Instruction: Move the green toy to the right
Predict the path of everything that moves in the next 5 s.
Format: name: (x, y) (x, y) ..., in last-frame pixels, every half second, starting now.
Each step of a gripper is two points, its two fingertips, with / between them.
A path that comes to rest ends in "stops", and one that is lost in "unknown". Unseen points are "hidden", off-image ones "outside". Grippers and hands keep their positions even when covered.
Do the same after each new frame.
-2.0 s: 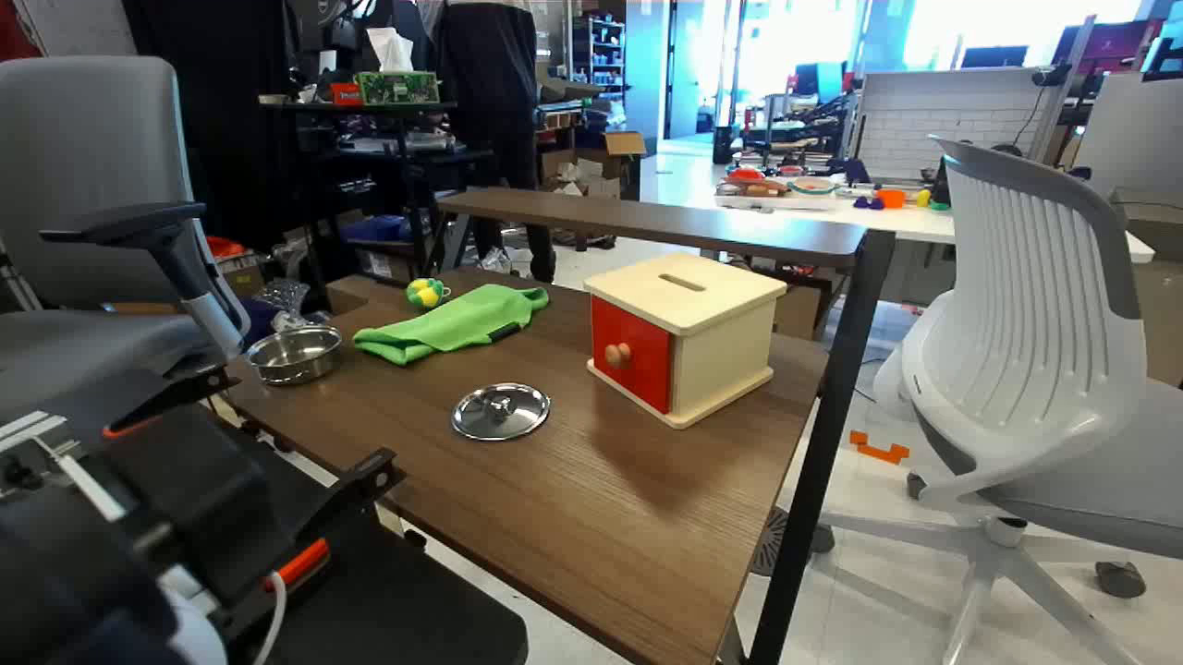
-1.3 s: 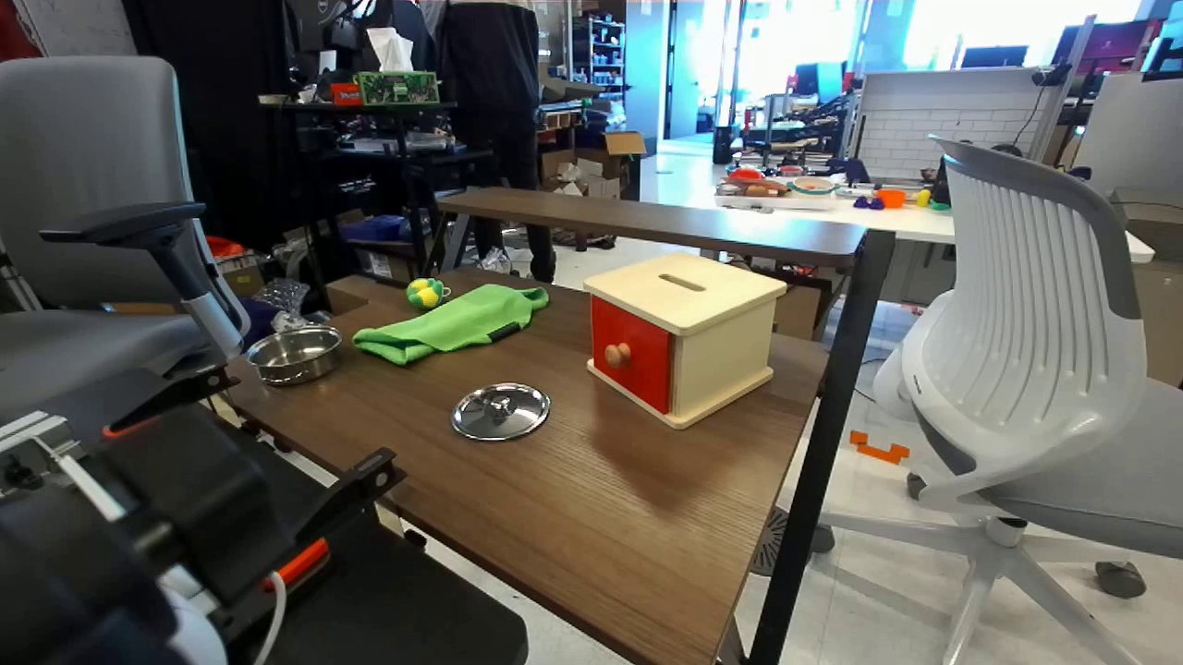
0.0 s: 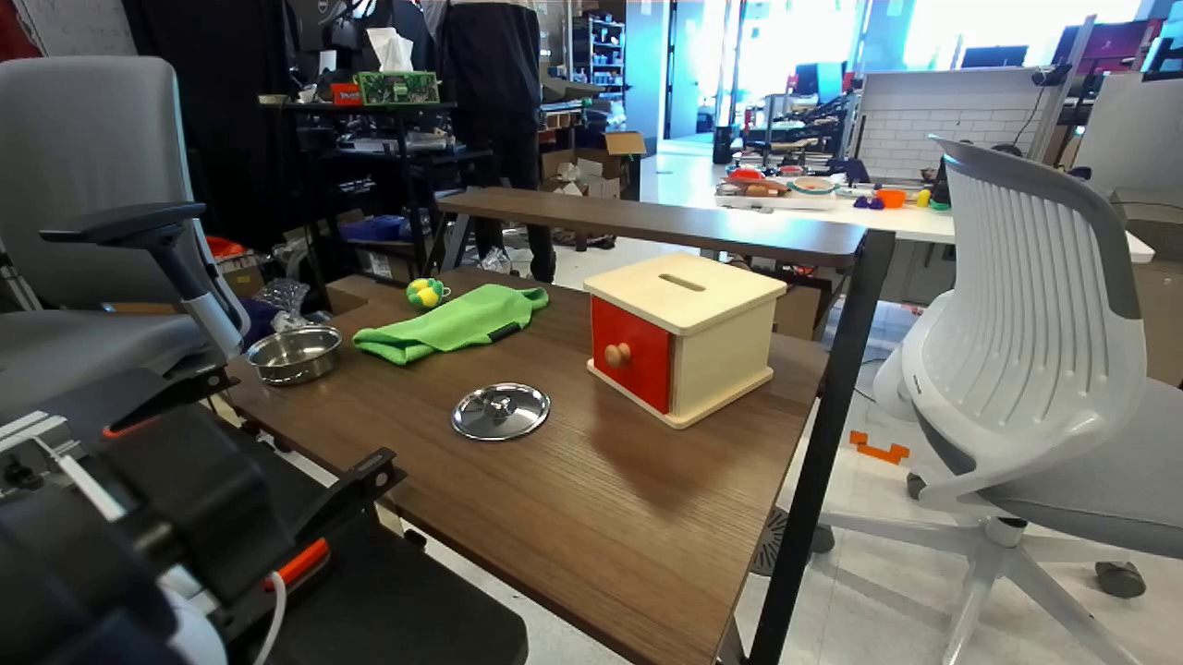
gripper: outside (106, 86)/(45, 86) (279, 117)/(222, 110) (375, 157)/(329, 146) (431, 223)/(390, 213) (436, 263)/(396, 252) (446, 287)/(407, 276) (443, 294)/(417, 288) (439, 289)/(436, 289) (451, 301)/(446, 300) (458, 295)/(430, 291)

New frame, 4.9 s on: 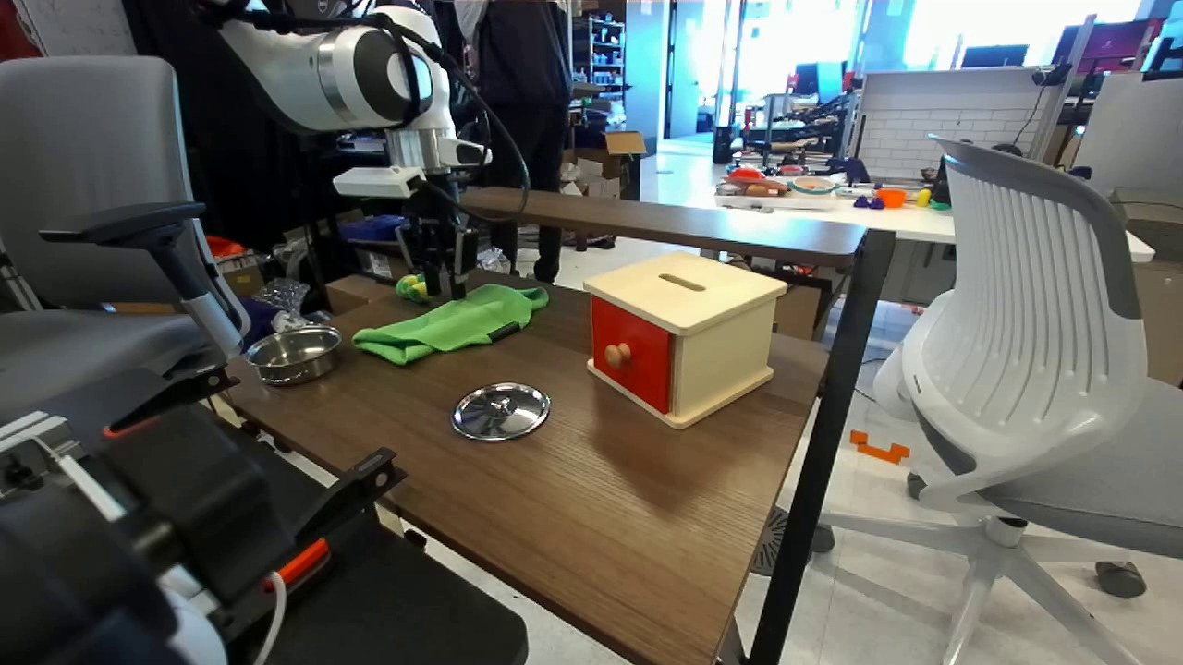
green and yellow toy: (416, 288) (415, 288) (415, 287) (414, 286) (427, 286) (435, 283) (430, 283) (423, 284) (428, 284) (436, 283) (444, 283)
gripper: (460, 299)/(438, 295) (448, 279)/(405, 273) (447, 281)/(403, 274) (452, 285)/(410, 278) (449, 289)/(432, 286) (444, 286)/(444, 286) (456, 289)/(437, 287) (468, 292)/(427, 286) (464, 294)/(440, 290) (458, 292)/(454, 292) (462, 293)/(459, 292)

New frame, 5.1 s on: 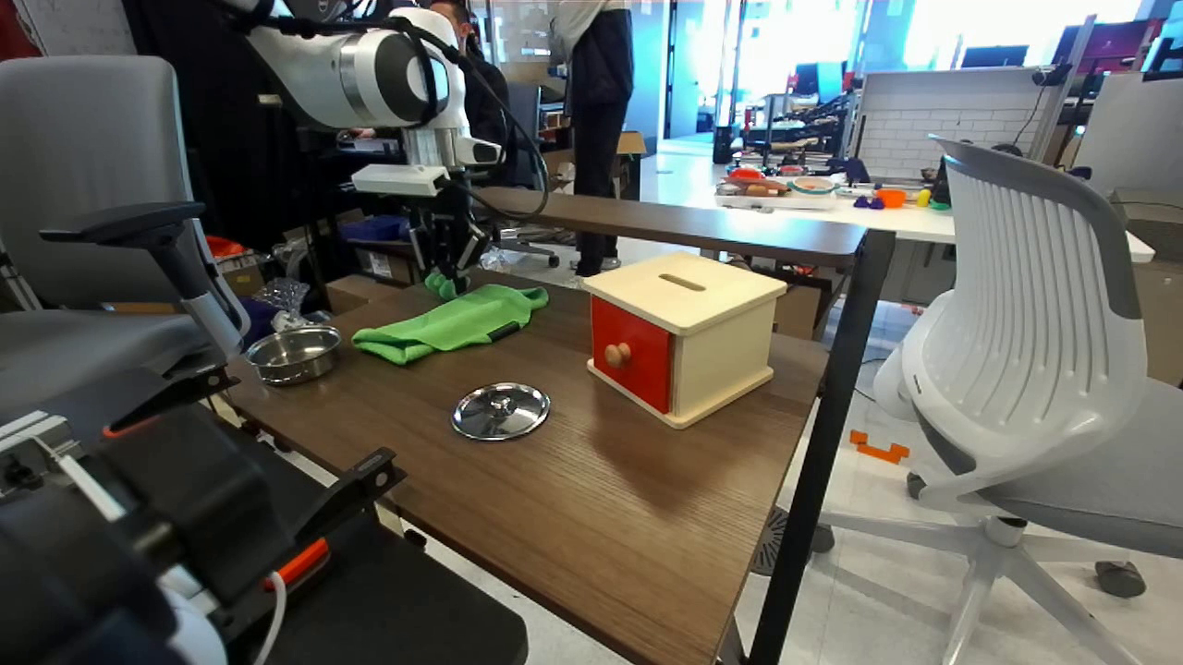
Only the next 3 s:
green and yellow toy: (446, 283) (498, 300) (551, 317) (592, 342) (584, 397) (576, 453) (574, 466)
gripper: (461, 292)/(458, 292) (470, 289)/(467, 289) (548, 304)/(545, 303) (614, 369)/(610, 366) (608, 447)/(605, 443) (609, 492)/(595, 474) (603, 470)/(563, 423)

